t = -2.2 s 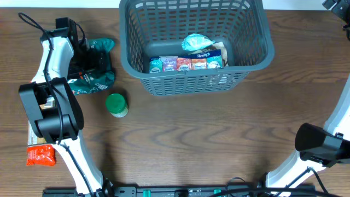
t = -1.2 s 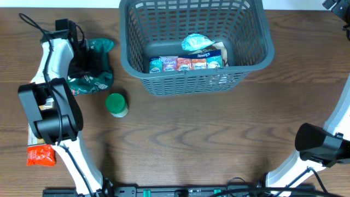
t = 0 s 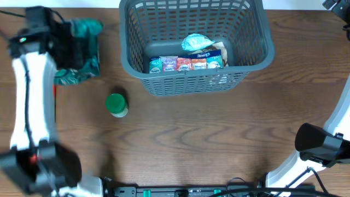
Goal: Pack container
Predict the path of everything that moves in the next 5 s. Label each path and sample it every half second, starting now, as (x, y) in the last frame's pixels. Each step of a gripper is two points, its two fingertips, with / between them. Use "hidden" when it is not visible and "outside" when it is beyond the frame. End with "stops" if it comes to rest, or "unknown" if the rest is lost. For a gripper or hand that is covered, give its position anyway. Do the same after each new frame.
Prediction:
dark green snack bag: (77, 52) (90, 19) (165, 25) (192, 36) (189, 39) (182, 50) stops
left gripper: (65, 54)/(78, 53) (72, 23)/(86, 23) (142, 29)/(151, 36) (175, 38)/(182, 46) (171, 37)/(181, 49) (138, 31)/(161, 50) (46, 49)/(94, 49) (55, 67)/(101, 66) (82, 90)/(120, 88) (93, 94)/(126, 92) (99, 93)/(128, 92)

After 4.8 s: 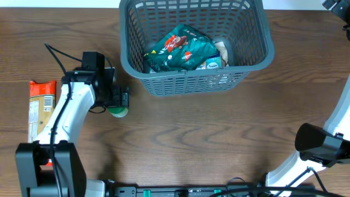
small jar with green lid: (117, 105) (117, 105) (117, 105) (117, 105) (117, 105) (116, 105) (115, 107) hidden (99, 19) (133, 24) (182, 36)
left gripper: (97, 92)/(127, 91) (101, 94)/(129, 93) (102, 94)/(129, 93) (103, 98)/(130, 97) (104, 99)/(129, 97) (105, 100)/(127, 99) (105, 103)/(125, 102) (98, 77)/(119, 76) (88, 36)/(113, 36) (122, 22)/(143, 29) (174, 27)/(188, 44)

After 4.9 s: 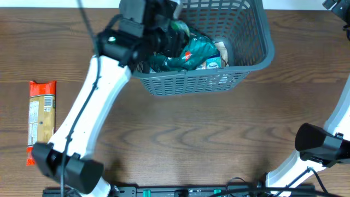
small jar with green lid: (178, 31) (187, 42) (193, 54) (196, 62) stops
left gripper: (171, 23)/(185, 39) (179, 32)/(194, 49) (177, 29)/(195, 49) (105, 17)/(143, 24) (28, 45)/(69, 45) (15, 86)/(48, 86) (19, 106)/(49, 101) (19, 101)/(49, 96) (19, 104)/(47, 100) (23, 106)/(49, 102) (28, 108)/(52, 105)

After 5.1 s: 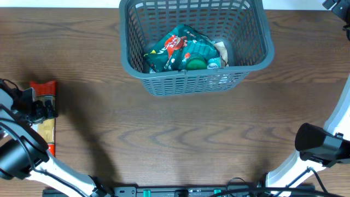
spaghetti pack with orange ends: (42, 123) (42, 117) (41, 99) (45, 40) (83, 6) (152, 9) (181, 29) (190, 46) (186, 51) stops
left gripper: (30, 108)/(53, 106) (31, 103)/(46, 101) (27, 88)/(44, 84) (32, 31)/(51, 29) (75, 1)/(93, 2) (146, 5)/(159, 12) (172, 26)/(183, 36) (180, 31)/(197, 47) (162, 13)/(185, 27) (121, 2)/(152, 10) (73, 1)/(112, 4)

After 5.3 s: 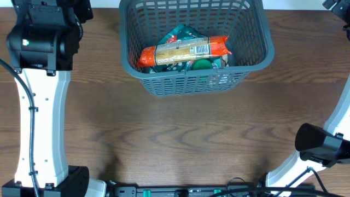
left gripper: (44, 0)/(87, 0) (44, 0)/(87, 0) (16, 0)/(77, 0) (0, 63)/(37, 56) (31, 101)/(68, 92) (57, 114)/(91, 105) (66, 120)/(98, 111) (72, 122)/(102, 113) (74, 118)/(104, 110) (75, 115)/(106, 106) (77, 114)/(107, 106)

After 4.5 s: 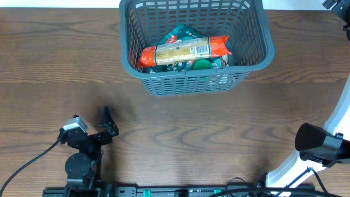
right gripper: outside outside outside outside outside outside outside outside (331, 81)/(349, 90) (295, 89)/(343, 97) (276, 91)/(327, 95)

